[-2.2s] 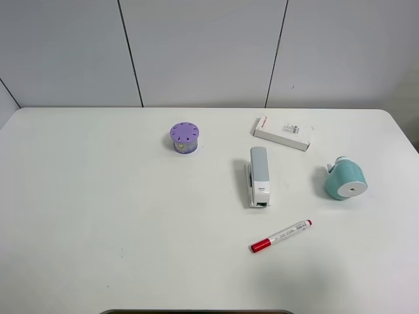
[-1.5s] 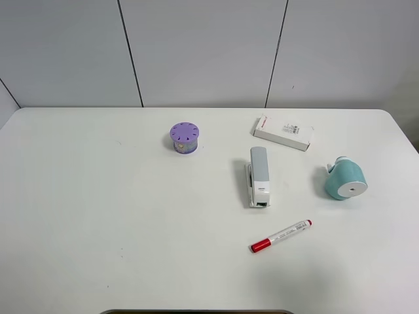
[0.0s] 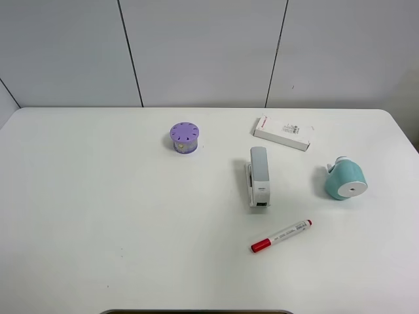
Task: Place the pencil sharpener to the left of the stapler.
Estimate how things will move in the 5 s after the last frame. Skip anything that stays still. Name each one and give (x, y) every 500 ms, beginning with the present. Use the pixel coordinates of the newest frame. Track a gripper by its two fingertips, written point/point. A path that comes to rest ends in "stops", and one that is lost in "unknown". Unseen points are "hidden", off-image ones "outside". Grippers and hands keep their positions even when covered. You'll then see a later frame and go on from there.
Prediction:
black robot gripper: outside (401, 142)/(418, 149) (367, 150)/(416, 157) (340, 164)/(393, 170) (330, 173)/(379, 177) (323, 183)/(370, 187) (320, 188)/(366, 192) (320, 190)/(364, 193) (325, 190)/(363, 190) stops

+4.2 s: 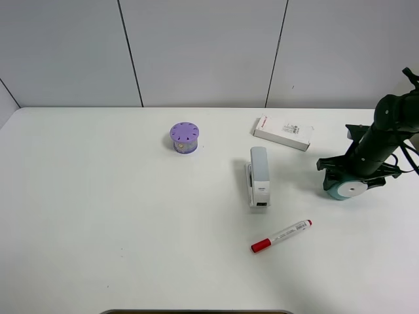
teal pencil sharpener: (346, 179) (346, 179) (350, 173) (360, 149) (341, 119) (303, 102) (248, 110) (210, 132) (199, 152) (198, 169) (197, 174)
black robot gripper: (325, 190)/(363, 190) (326, 190)/(363, 190) (329, 184)/(369, 184) (336, 159)/(380, 159) (315, 130)/(364, 130) (276, 114)/(325, 112) (222, 123)/(266, 119) (187, 144)/(225, 144) (178, 164)/(214, 165) (179, 182)/(212, 183) (179, 186)/(212, 187)

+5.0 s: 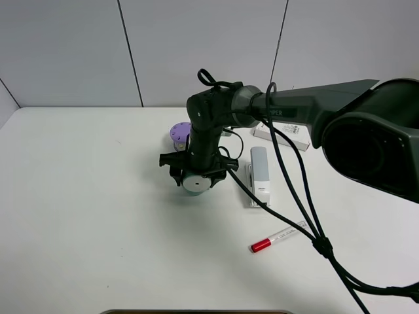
black robot gripper: (179, 186)/(211, 187) (179, 186)/(211, 187) (179, 186)/(211, 187) (175, 186)/(212, 188) (171, 183)/(216, 186) (171, 173)/(218, 175) (171, 163)/(220, 165) (185, 129)/(240, 131) (224, 57)/(291, 57) (248, 12)/(323, 10) outside

